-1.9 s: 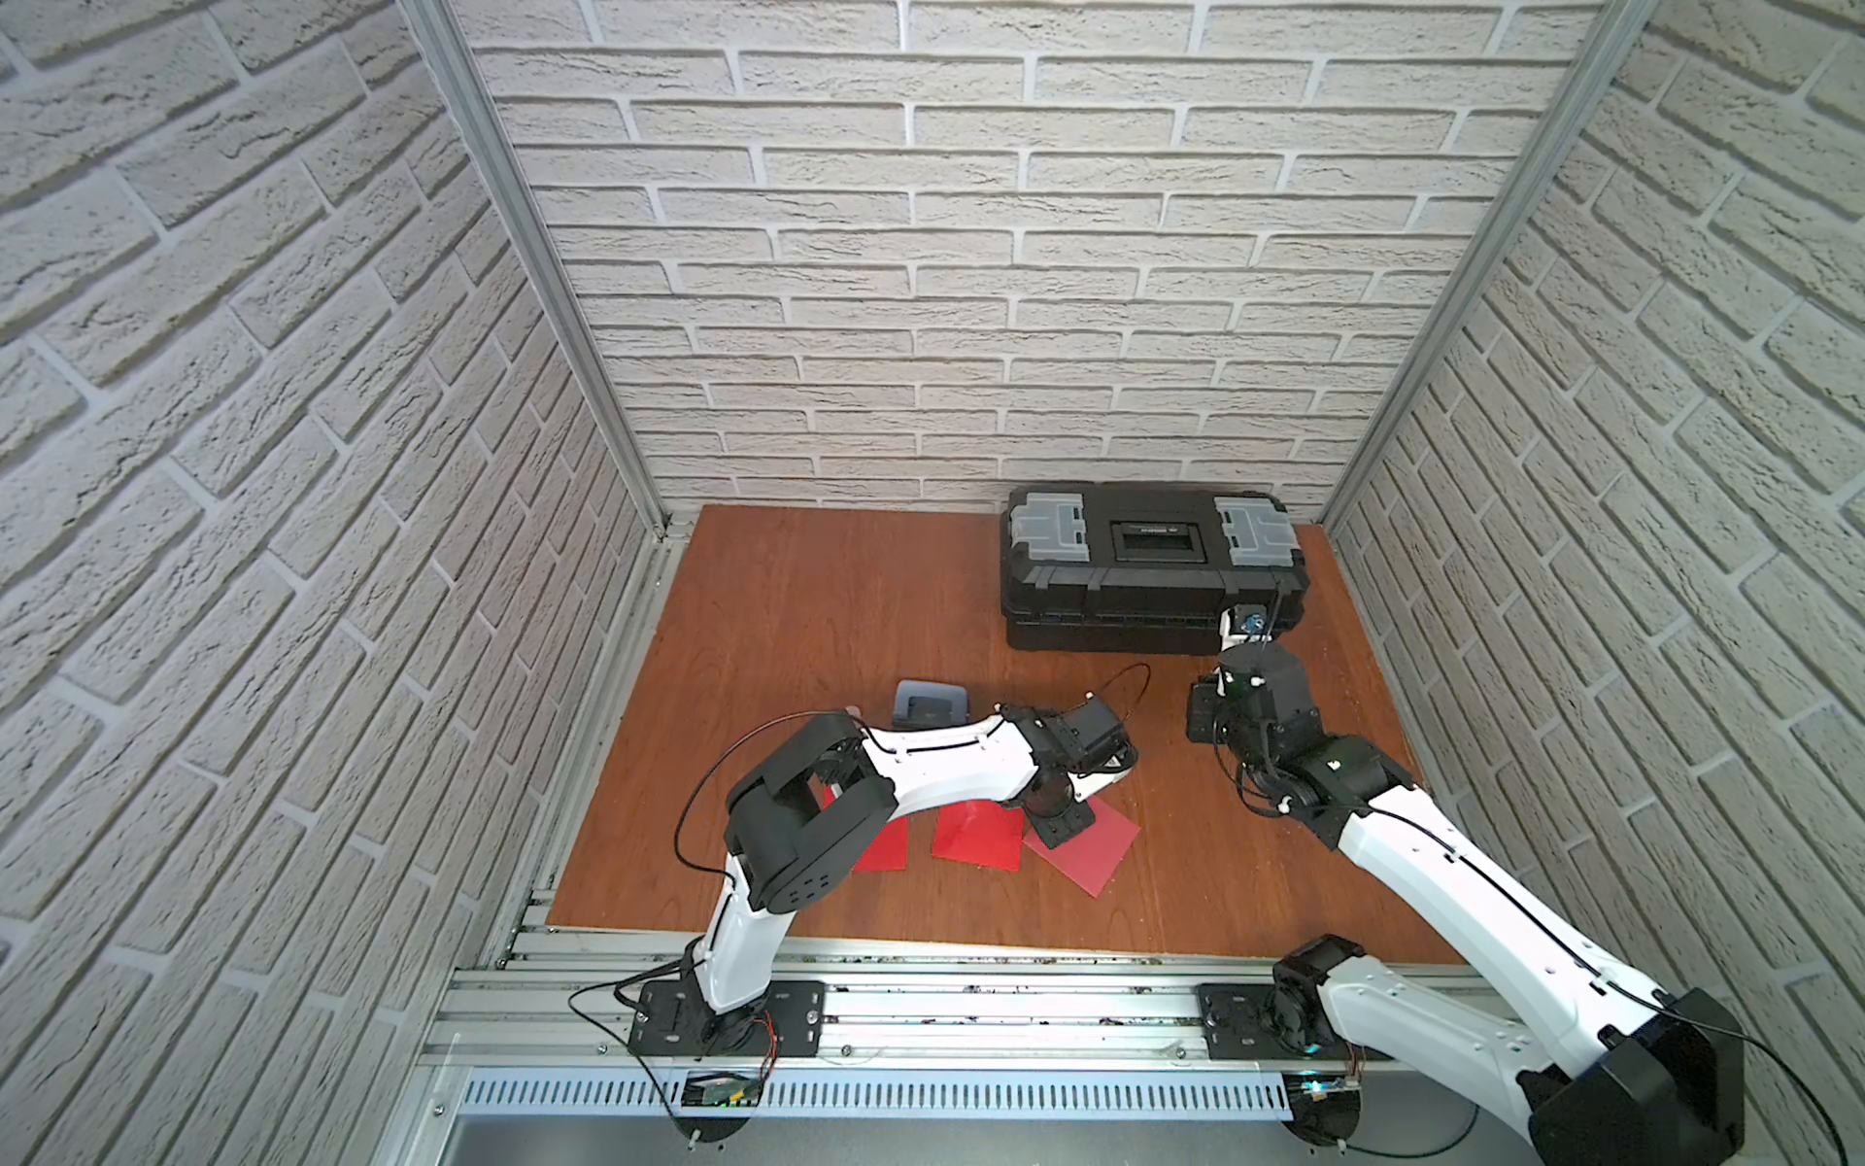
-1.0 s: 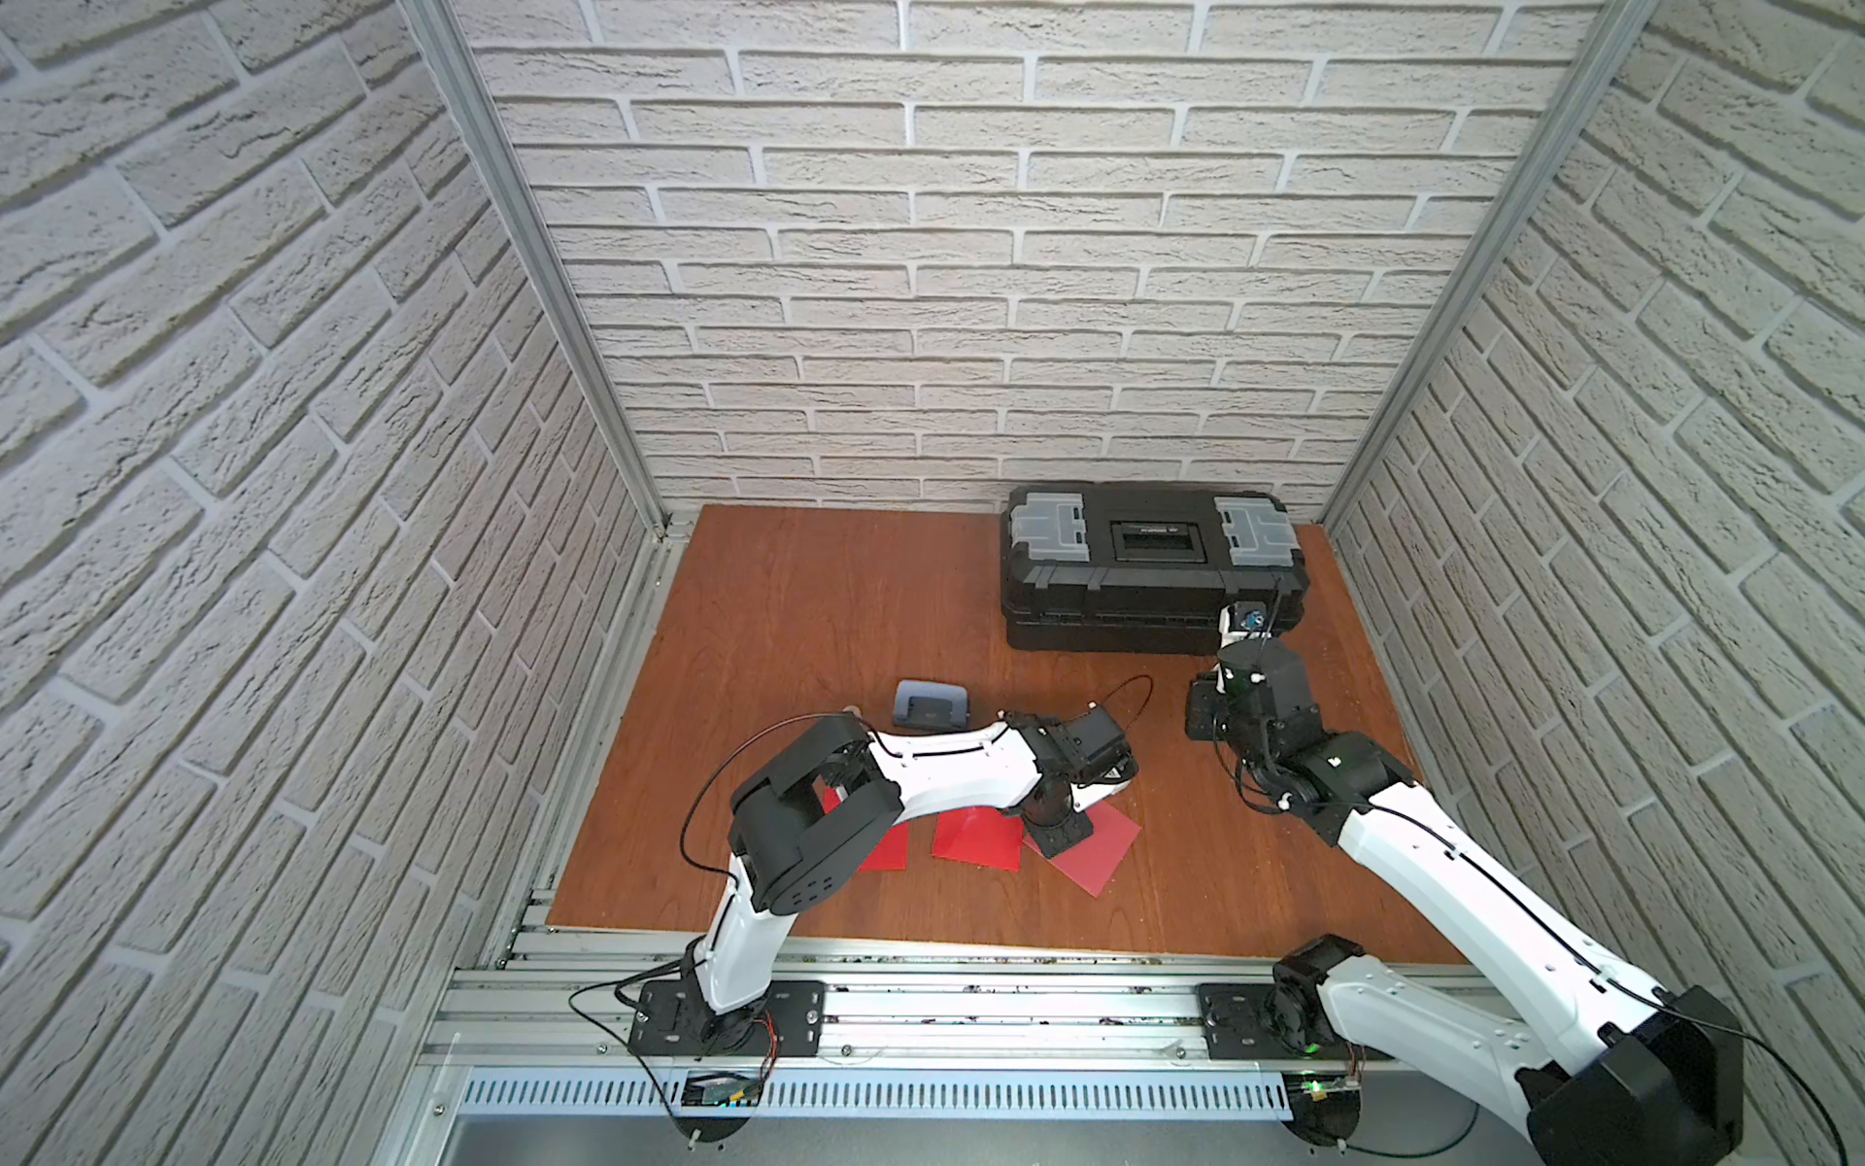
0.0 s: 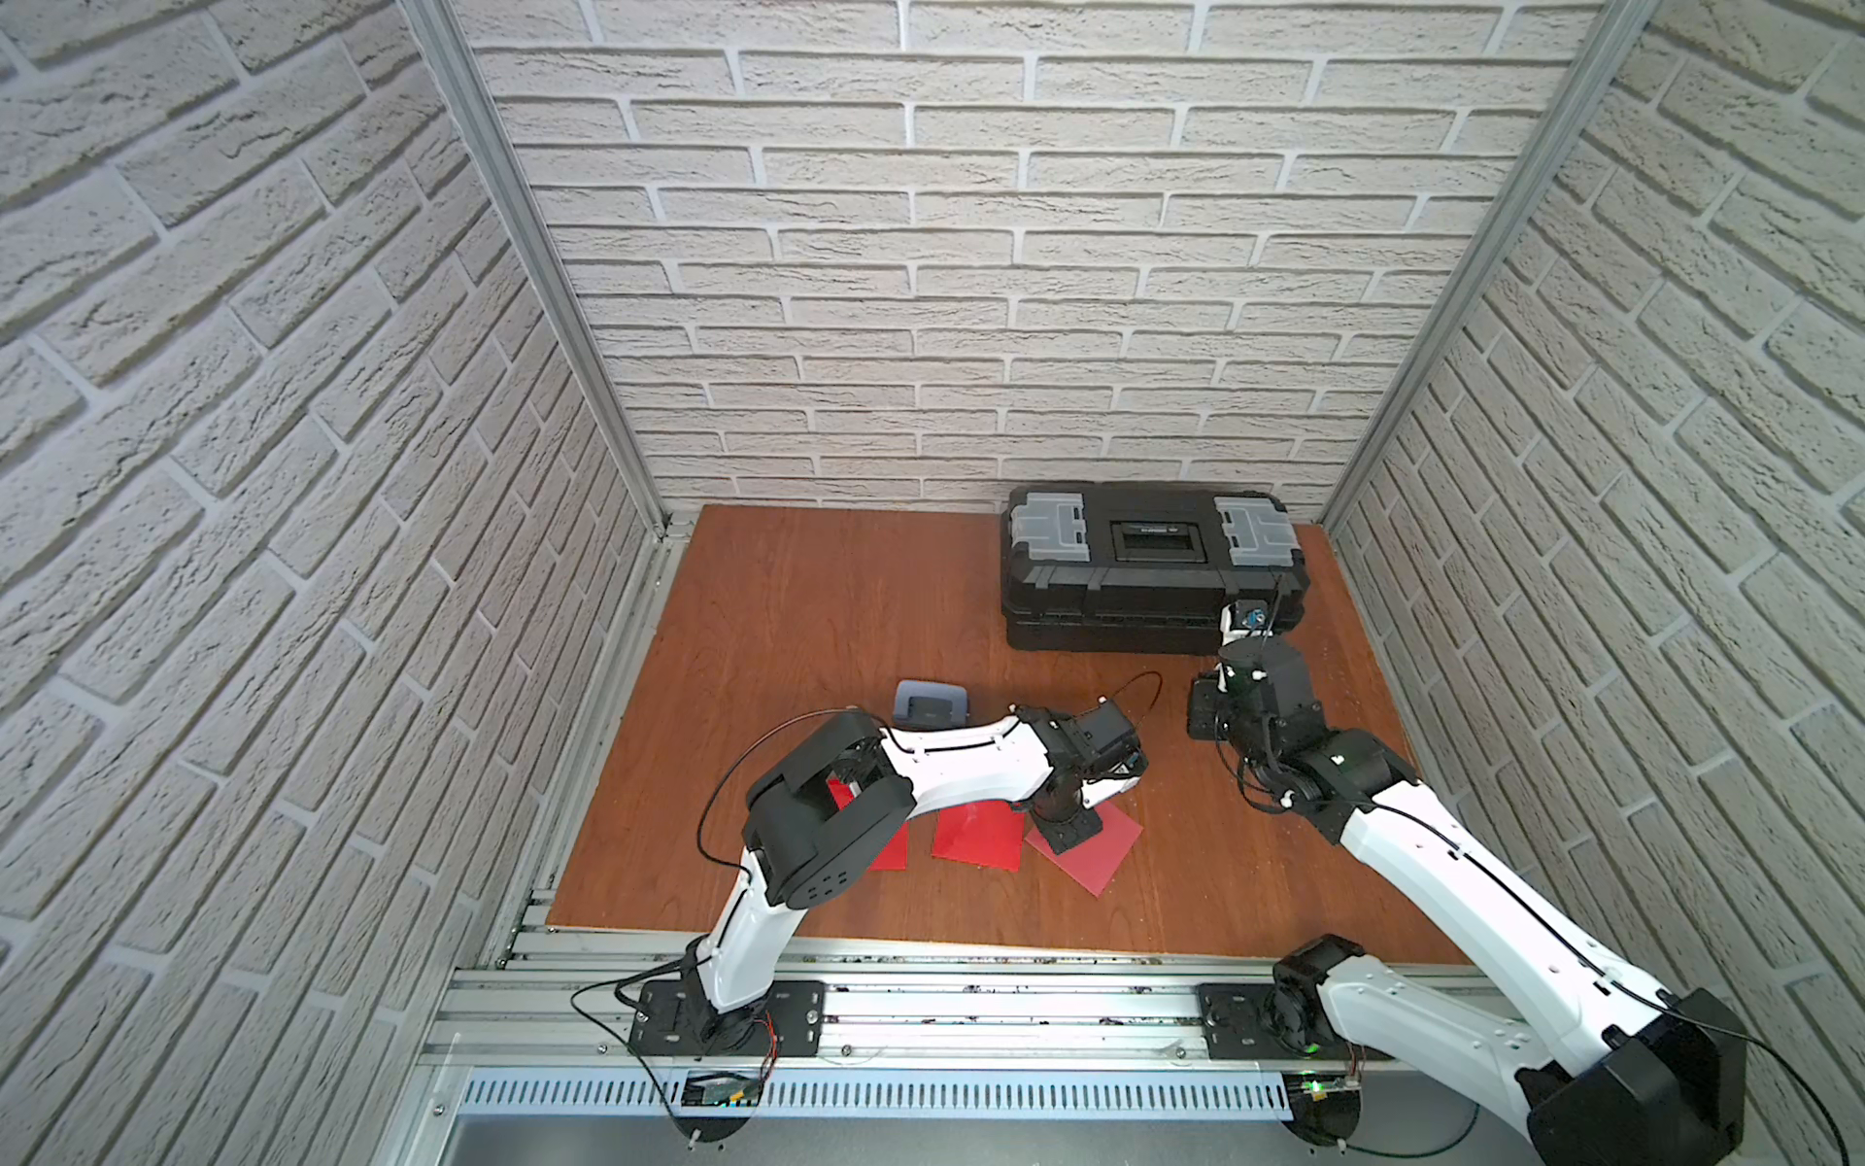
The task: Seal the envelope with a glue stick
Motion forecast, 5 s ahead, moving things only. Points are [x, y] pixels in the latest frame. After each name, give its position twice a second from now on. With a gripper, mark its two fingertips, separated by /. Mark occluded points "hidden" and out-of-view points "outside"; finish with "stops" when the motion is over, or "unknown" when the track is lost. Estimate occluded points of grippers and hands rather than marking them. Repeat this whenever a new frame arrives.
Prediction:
pink envelope: [1087, 840] [1087, 840] [1090, 840] [1090, 840] [1090, 840] [1090, 840] [1090, 840] [1090, 840] [1090, 840] [1102, 835] [1149, 819]
robot's left gripper: [1065, 829]/[1066, 830] [1069, 817]/[1069, 817] [1074, 819]/[1075, 820] [1070, 810]/[1071, 812] [1075, 798]/[1077, 801] [1075, 798]/[1077, 801] [1085, 788]/[1087, 790] [1082, 791]/[1085, 797] [1064, 812]/[1070, 824] [1054, 849]/[1061, 861] [1102, 797]/[1109, 809]

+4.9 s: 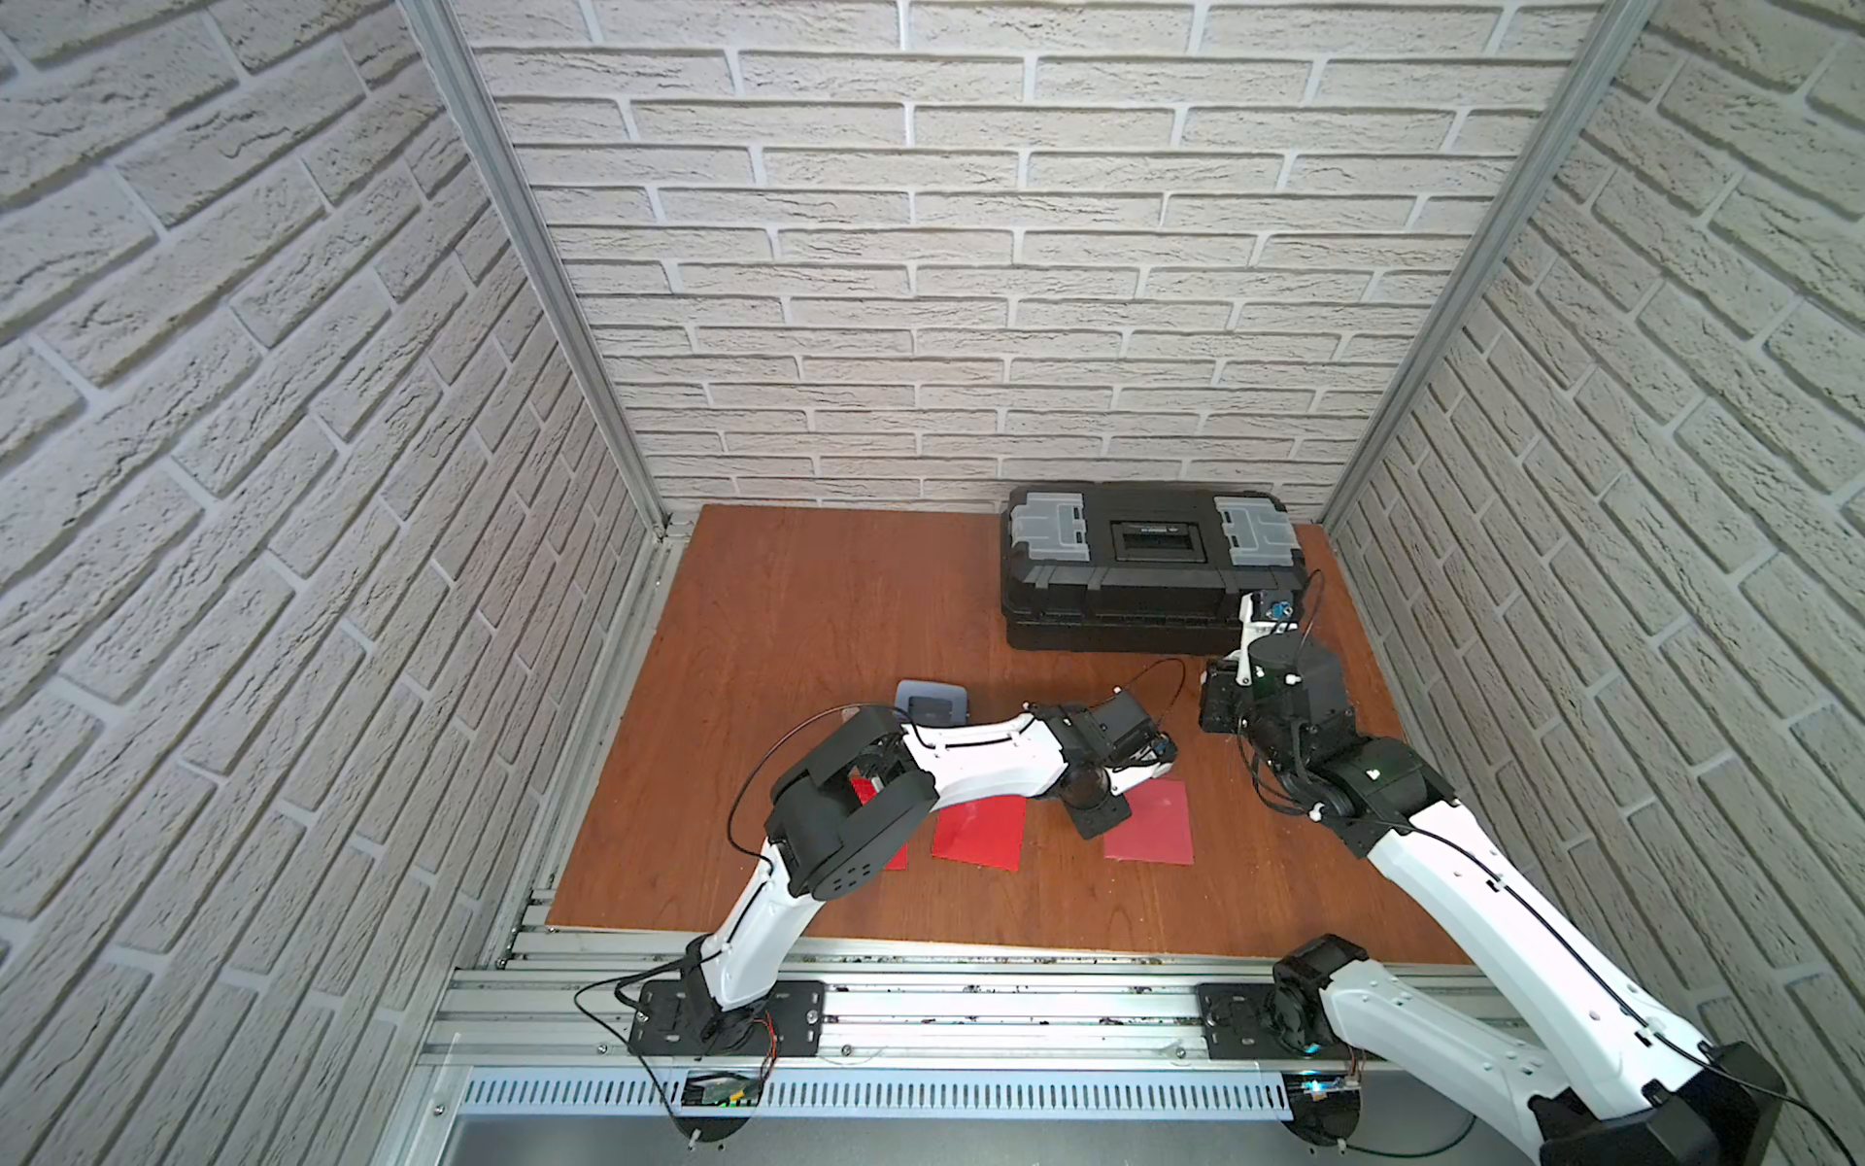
red envelope: [979, 825] [979, 825] [979, 825] [1002, 825] [1047, 835] [1067, 840] stops
red envelope: [866, 828] [866, 828] [866, 828] [866, 828] [866, 828] [866, 828] [870, 831] [888, 843] [900, 846] [909, 843] [918, 840]
robot's left gripper: [1098, 802]/[1105, 814] [1029, 790]/[1044, 809] [946, 797]/[970, 807] [955, 818]/[980, 826] [1031, 814]/[1053, 822] [936, 760]/[974, 772] [847, 784]/[902, 778] [850, 810]/[906, 799] [846, 858]/[901, 851] [838, 874]/[862, 870] [852, 860]/[873, 859]
robot's right gripper: [1210, 662]/[1228, 663] [1209, 663]/[1227, 664] [1204, 657]/[1222, 658] [1204, 657]/[1222, 658] [1212, 657]/[1230, 658] [1214, 657]/[1232, 658] [1208, 657]/[1225, 658] [1204, 653]/[1221, 654] [1184, 654]/[1201, 654] [1165, 657]/[1181, 657] [1159, 648]/[1174, 648]

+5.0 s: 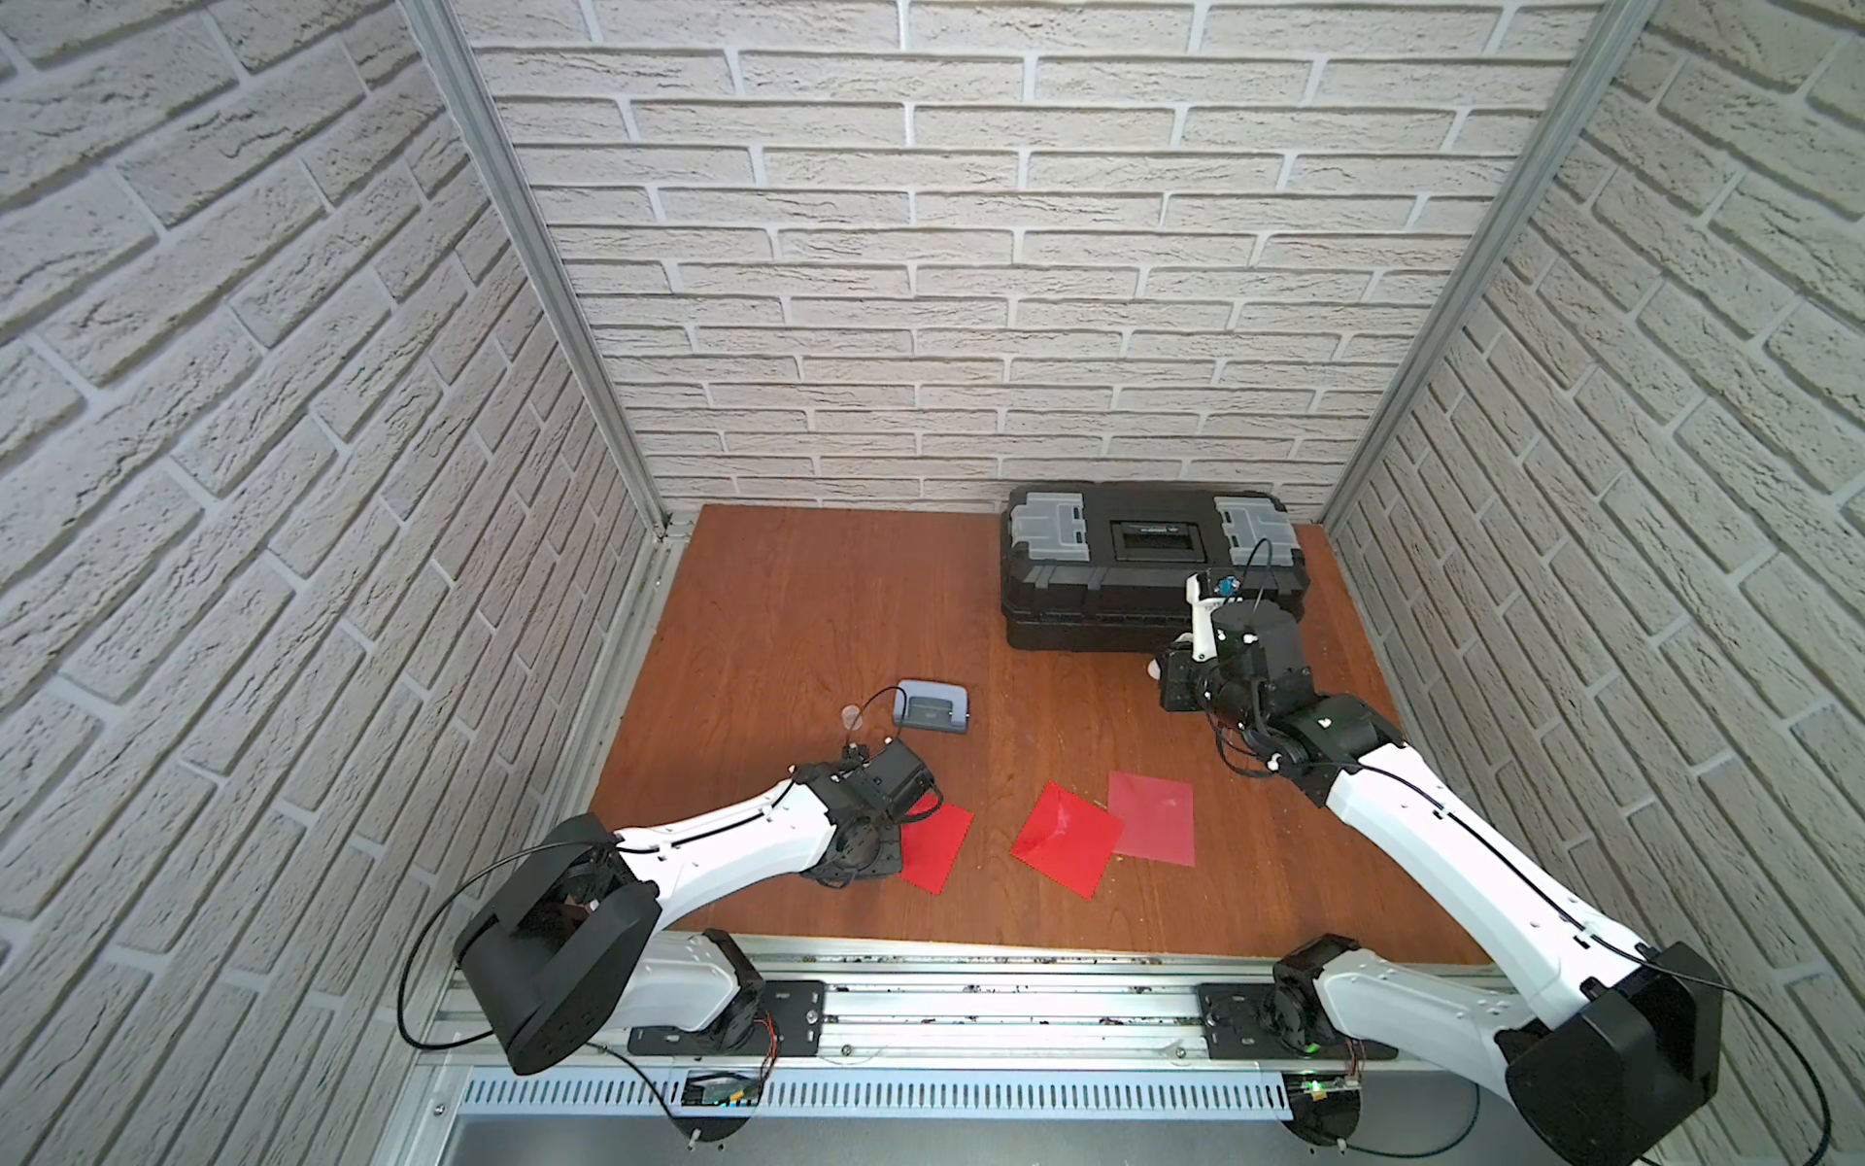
red envelope: [918, 840] [923, 829] [934, 816] [947, 812] [954, 822] [960, 833] [965, 844] stops
robot's left gripper: [852, 860]/[873, 859] [856, 844]/[879, 844] [876, 833]/[890, 833] [912, 822]/[915, 822] [922, 830]/[923, 830] [923, 842]/[924, 842] stops
robot's right gripper: [1159, 648]/[1174, 648] [1154, 642]/[1169, 642] [1136, 647]/[1151, 647] [1031, 679]/[1046, 676] [944, 769]/[957, 759] [926, 792]/[934, 778] [928, 811]/[932, 796] [932, 819]/[935, 803] [937, 821]/[938, 805] [938, 819]/[941, 803] [942, 844]/[942, 827]

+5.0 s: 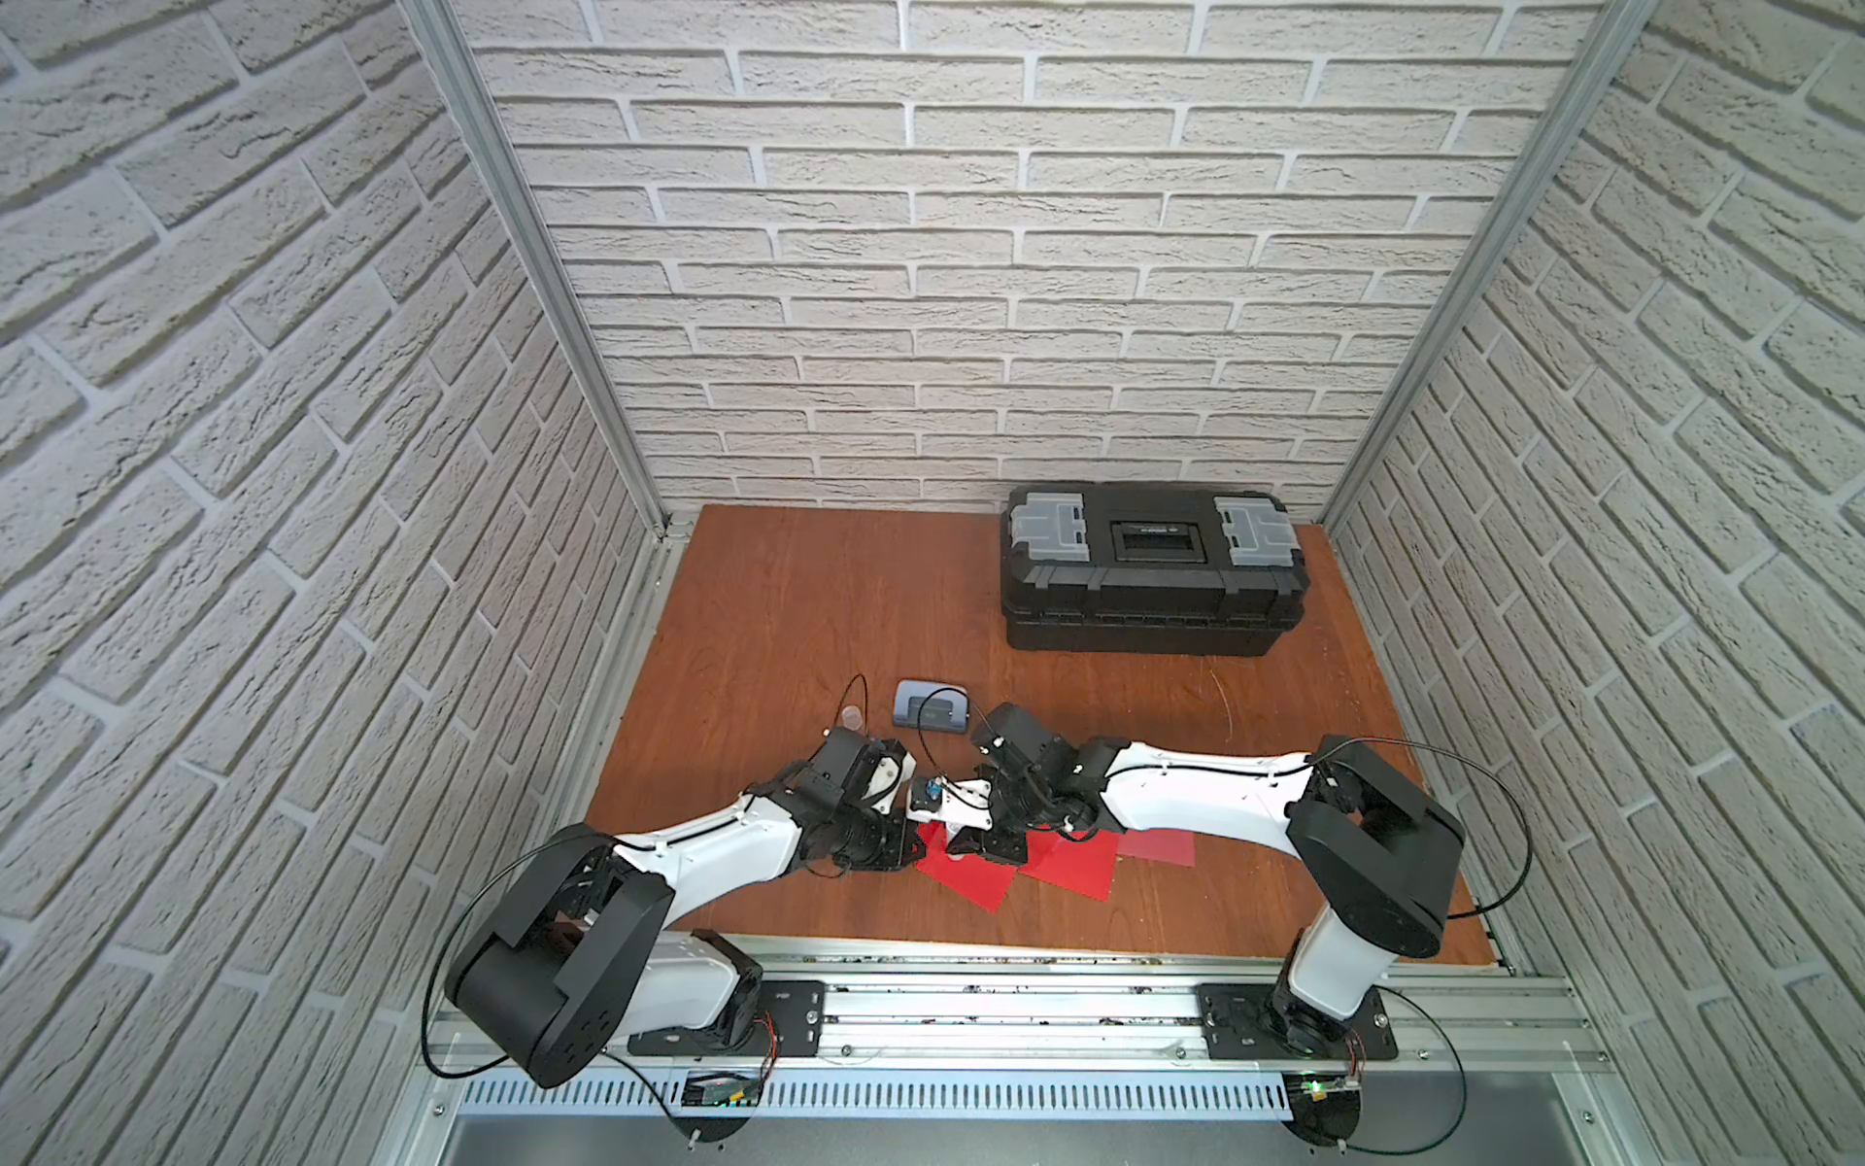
robot's right gripper: [942, 844]/[942, 827] [946, 804]/[951, 789] [935, 847]/[936, 831] [948, 805]/[953, 789] [937, 823]/[941, 807] [937, 841]/[939, 824] [942, 803]/[947, 788] [937, 842]/[939, 826] [943, 832]/[945, 816] [945, 813]/[950, 797] [964, 790]/[971, 776]

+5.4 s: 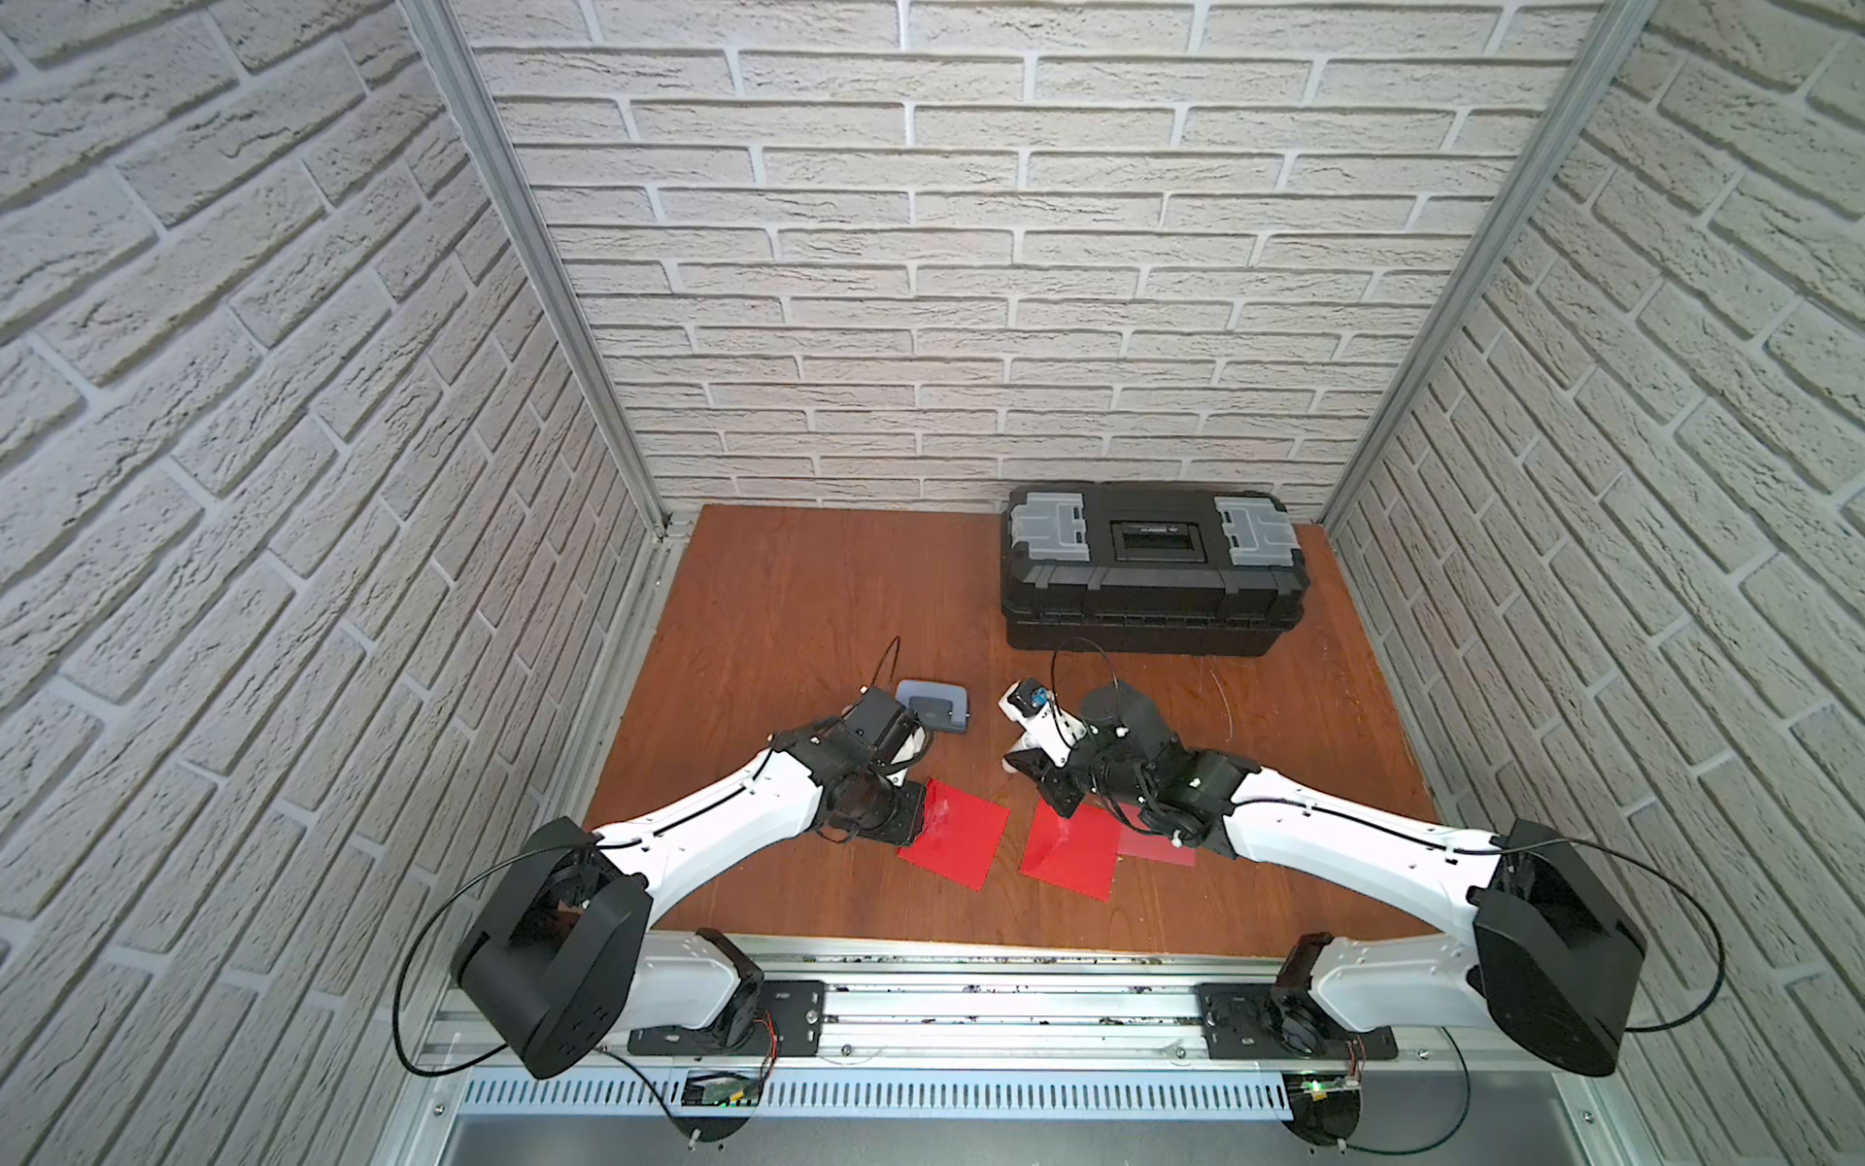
robot's right gripper: [1003, 753]/[1012, 741] [1010, 747]/[1020, 734] [1013, 749]/[1023, 737] [1015, 753]/[1025, 741] [1016, 754]/[1026, 742] [1019, 757]/[1029, 745] [1020, 756]/[1030, 744] [1044, 734]/[1055, 722] [1062, 722]/[1073, 710] stops

